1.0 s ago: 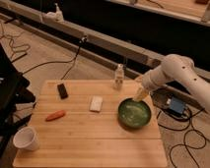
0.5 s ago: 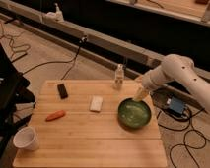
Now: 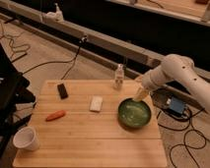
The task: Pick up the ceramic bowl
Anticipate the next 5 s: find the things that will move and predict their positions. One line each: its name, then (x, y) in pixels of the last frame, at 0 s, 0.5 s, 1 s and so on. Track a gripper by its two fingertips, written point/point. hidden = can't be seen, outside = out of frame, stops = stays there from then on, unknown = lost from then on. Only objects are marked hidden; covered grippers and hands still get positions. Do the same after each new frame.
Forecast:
robot's right gripper: (134, 100)/(136, 82) (134, 100)/(136, 82) (134, 100)/(136, 82) (134, 98)/(136, 80) (132, 102)/(133, 83) (134, 103)/(135, 85) (135, 104)/(138, 87) (137, 104)/(139, 87) (138, 107)/(141, 91) (137, 111)/(141, 98) (138, 107)/(139, 104)

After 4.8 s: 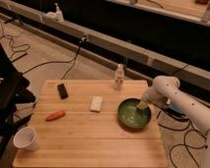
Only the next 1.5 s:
green ceramic bowl: (135, 114) (134, 110) (132, 106) (130, 98)
robot's right gripper: (138, 109)/(140, 102) (139, 103)/(139, 102) (136, 91)/(136, 90) (135, 82)/(135, 81)

